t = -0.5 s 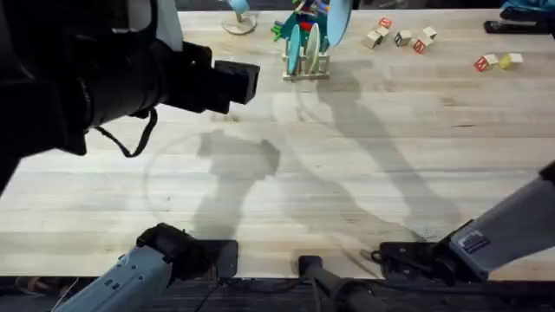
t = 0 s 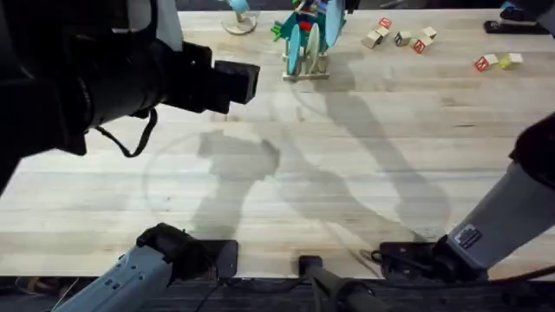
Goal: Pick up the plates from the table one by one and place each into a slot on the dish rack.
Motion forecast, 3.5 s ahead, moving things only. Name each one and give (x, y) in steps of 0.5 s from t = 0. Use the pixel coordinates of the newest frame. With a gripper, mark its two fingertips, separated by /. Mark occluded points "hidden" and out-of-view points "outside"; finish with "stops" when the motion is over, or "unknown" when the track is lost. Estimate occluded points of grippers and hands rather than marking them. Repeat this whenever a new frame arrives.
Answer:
light blue plate: (334, 18) (332, 28) (330, 37) (328, 43) (327, 46) stops
robot's right gripper: outside (342, 6)/(342, 6) (337, 8)/(337, 8) (331, 22)/(331, 22) (330, 22)/(332, 22) (329, 23)/(333, 22) (331, 27)/(339, 25) (344, 19)/(396, 6)

